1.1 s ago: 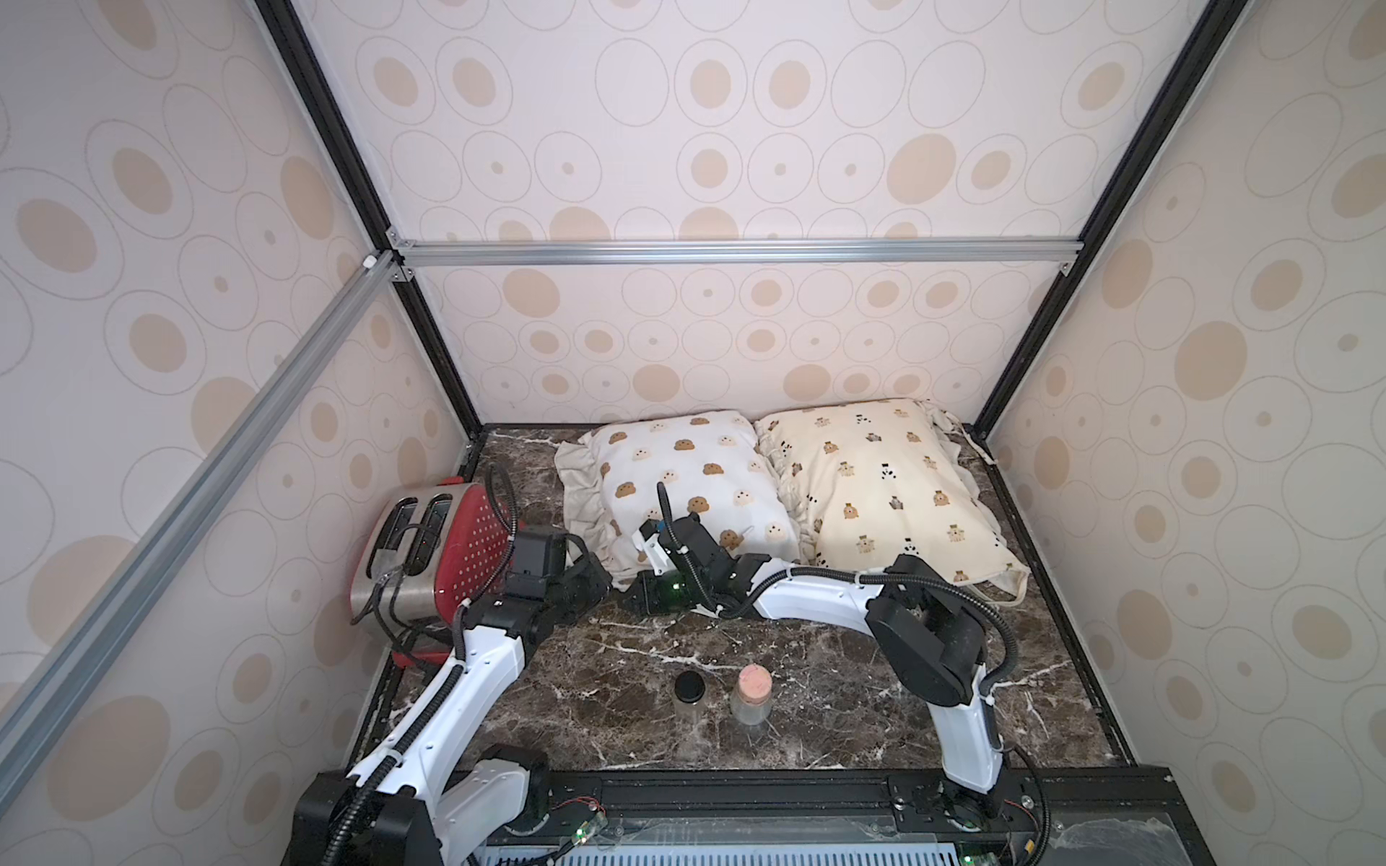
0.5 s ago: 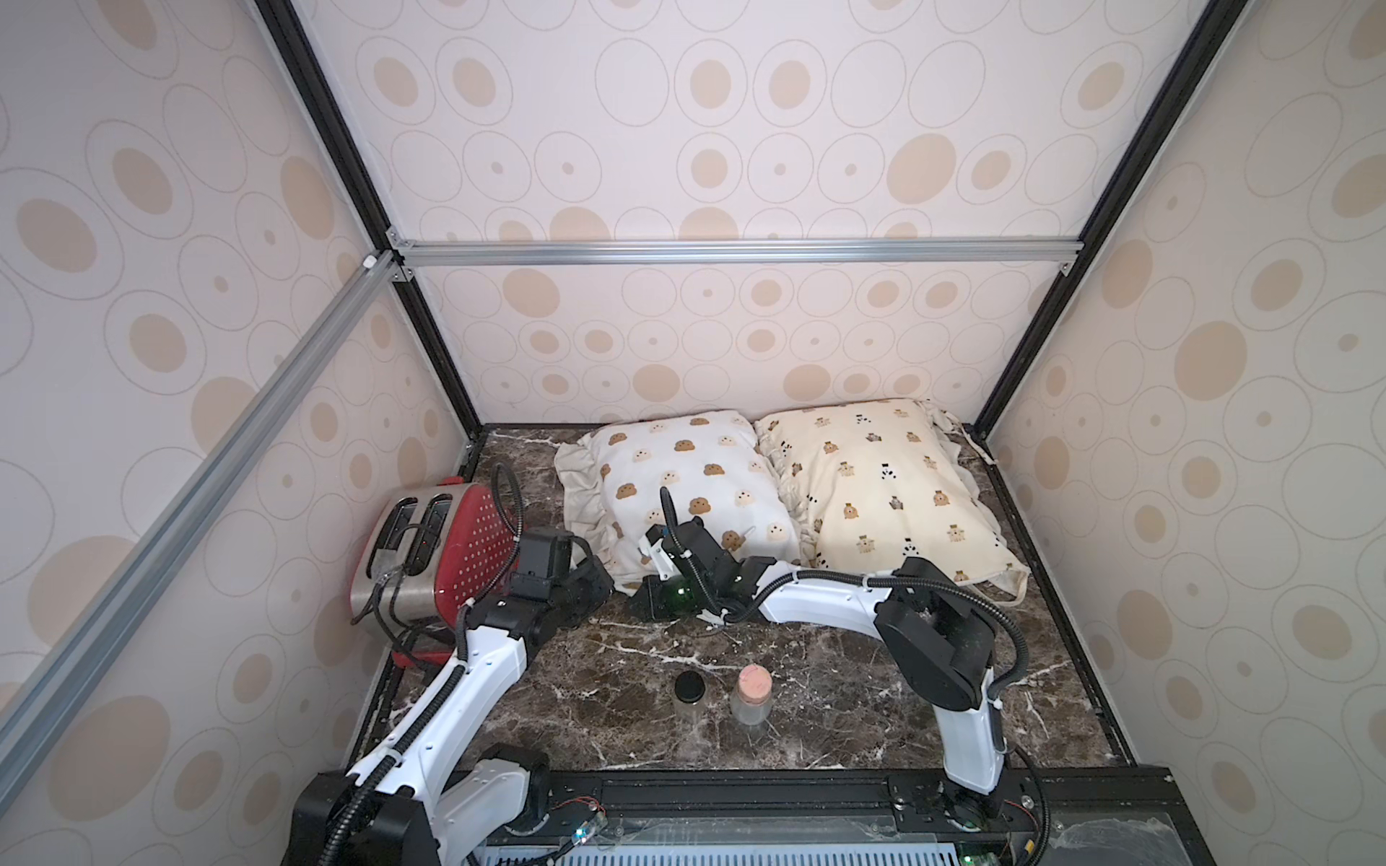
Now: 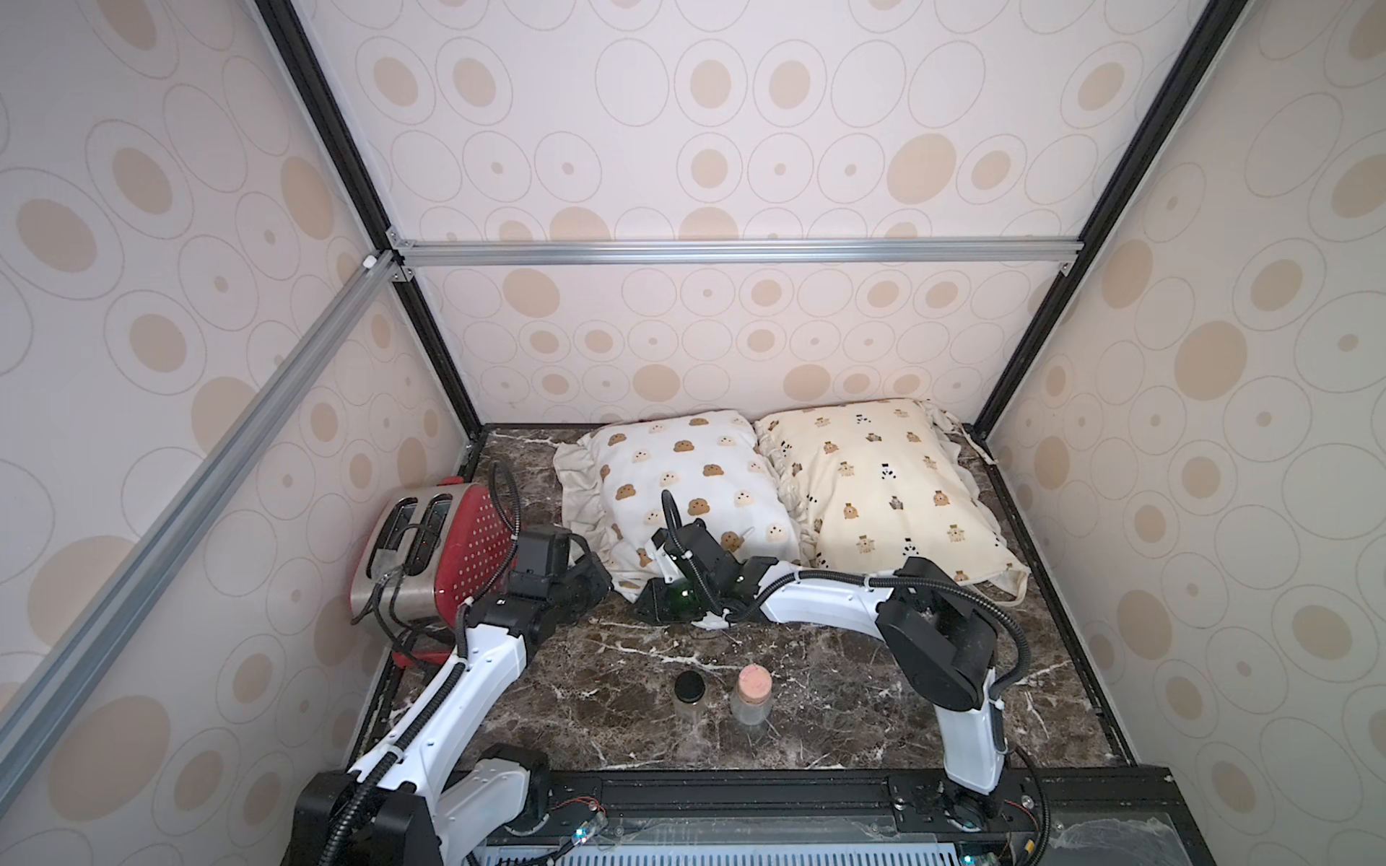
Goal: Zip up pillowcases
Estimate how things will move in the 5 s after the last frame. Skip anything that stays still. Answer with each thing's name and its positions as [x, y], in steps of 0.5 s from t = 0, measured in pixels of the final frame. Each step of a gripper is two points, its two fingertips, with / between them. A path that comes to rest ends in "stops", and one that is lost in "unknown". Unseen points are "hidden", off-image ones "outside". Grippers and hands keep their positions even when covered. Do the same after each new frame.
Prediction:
robot's left gripper: [608, 579]/[609, 578] [611, 575]/[612, 575] [612, 576]/[613, 575] [612, 572]/[613, 571] [614, 572]/[615, 571] [613, 572]/[614, 571] [607, 570]/[608, 570] [589, 559]/[590, 558] [570, 547]/[571, 546] [558, 546]/[559, 545] [528, 564]/[569, 532]
robot's right gripper: [627, 614]/[633, 614] [618, 612]/[631, 612] [612, 604]/[624, 604] [615, 598]/[623, 598] [615, 593]/[618, 593] [622, 596]/[622, 596] [634, 605]/[634, 605] [658, 613]/[658, 613] [710, 610]/[710, 610] [762, 603]/[762, 603] [763, 582]/[804, 579]

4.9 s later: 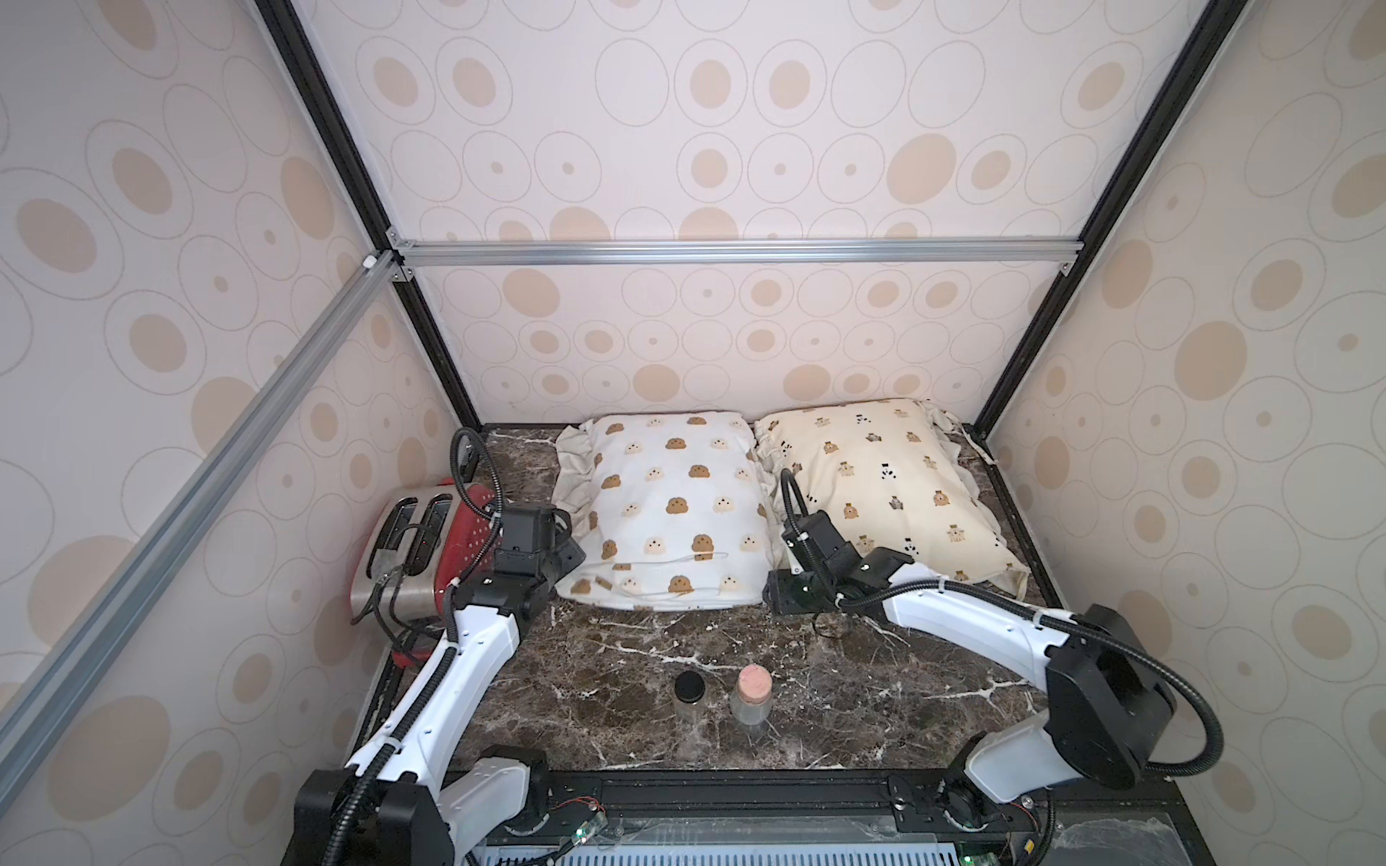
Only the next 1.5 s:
robot's left gripper: [540, 560]/[567, 539] [481, 548]/[536, 518] [500, 553]/[554, 544] [512, 540]/[567, 536]
robot's right gripper: [761, 594]/[786, 593] [900, 503]/[959, 516] [908, 533]/[964, 542] [890, 536]/[944, 538]

